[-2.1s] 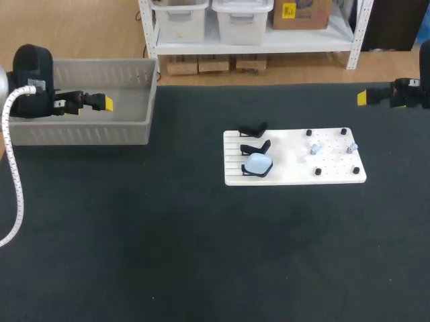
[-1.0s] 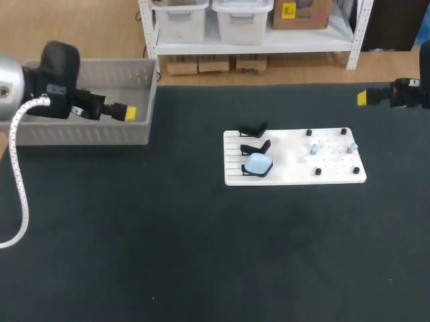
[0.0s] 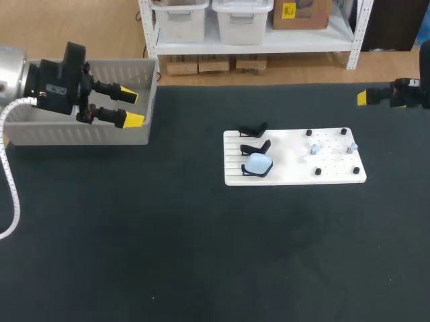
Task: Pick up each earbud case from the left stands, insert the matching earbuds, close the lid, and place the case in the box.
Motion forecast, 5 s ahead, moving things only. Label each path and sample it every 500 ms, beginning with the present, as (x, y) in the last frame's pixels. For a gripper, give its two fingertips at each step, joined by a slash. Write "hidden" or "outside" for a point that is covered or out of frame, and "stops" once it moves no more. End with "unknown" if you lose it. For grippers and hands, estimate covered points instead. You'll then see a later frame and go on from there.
robot's left gripper: (136, 99)/(141, 120) (173, 113)/(170, 144) (195, 118)/(189, 147) (195, 117)/(189, 146) (218, 131)/(213, 161) (233, 144)/(229, 174) (239, 153)/(239, 182) (243, 152)/(243, 175) (250, 154)/(250, 168) (255, 157)/(255, 169) (257, 158)/(257, 170)

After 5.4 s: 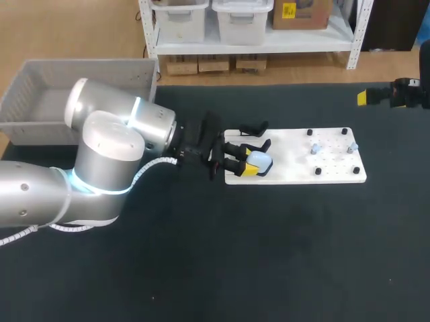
light blue earbud case: (259, 162) (263, 155) (266, 151) (270, 148) (270, 146) stops
robot's left gripper: (258, 162)/(257, 169) (259, 156)/(259, 164) (267, 150)/(266, 159) (272, 147)/(272, 156) stops
robot's right gripper: (360, 101)/(390, 103) (360, 101)/(390, 103) (360, 101)/(390, 103) (360, 101)/(390, 103) (360, 101)/(390, 103) (350, 113)/(379, 112) (324, 145)/(352, 137) (291, 156)/(318, 147) (274, 160)/(301, 151) (269, 156)/(297, 148) (271, 152)/(299, 146)

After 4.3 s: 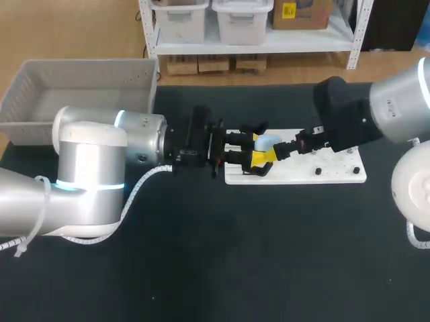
robot's right gripper: (270, 158)/(298, 150) (270, 155)/(298, 148) (271, 148)/(299, 142) (274, 125)/(303, 118) (300, 108)/(330, 98) (326, 116)/(358, 104) (343, 136)/(376, 117) (343, 147)/(375, 126) (342, 147)/(373, 126) (345, 148)/(376, 128) (345, 155)/(370, 138)

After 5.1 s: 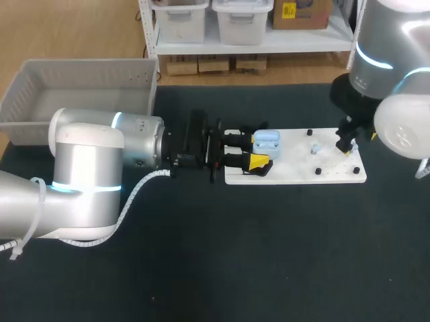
light blue earbud: (353, 147) (353, 147) (353, 147) (353, 147) (355, 147) (364, 138) (359, 129) (359, 129) (346, 129) (327, 128) (325, 128)
robot's right gripper: (346, 154)/(367, 139) (349, 149)/(361, 141) (350, 151)/(361, 144) (351, 152)/(360, 145) (353, 150)/(358, 147) (361, 142)/(367, 138) (355, 134)/(362, 130) (355, 134)/(362, 130) (343, 133)/(352, 130) (323, 132)/(332, 130) (321, 132)/(330, 130)

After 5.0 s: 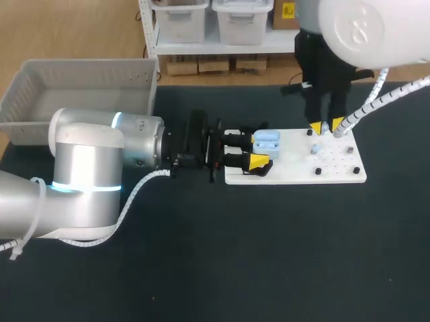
light blue earbud: (325, 128) (309, 130) (288, 130) (273, 129) (271, 128) (270, 131) (268, 136) (268, 138) (268, 138) (270, 140) (272, 141)
robot's right gripper: (321, 132)/(330, 130) (306, 133)/(316, 132) (288, 134)/(298, 134) (273, 132)/(283, 133) (272, 132)/(282, 133) (267, 136)/(276, 138) (266, 140)/(274, 142) (266, 140)/(275, 142) (268, 141)/(276, 144) (269, 141)/(278, 144) (271, 143)/(279, 146)

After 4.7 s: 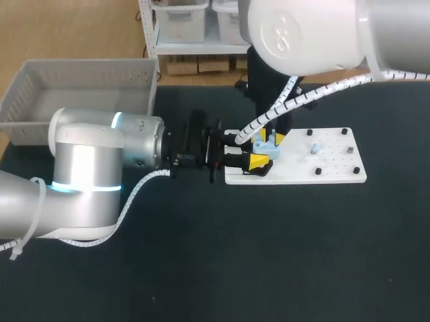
robot's right gripper: (270, 141)/(278, 144) (270, 145)/(279, 148) (268, 127)/(302, 139) (314, 114)/(345, 122) (323, 119)/(354, 125) (315, 135)/(340, 138) (306, 142)/(328, 145) (308, 145)/(331, 149) (311, 146)/(329, 151) (309, 149)/(327, 153) (306, 149)/(325, 154)

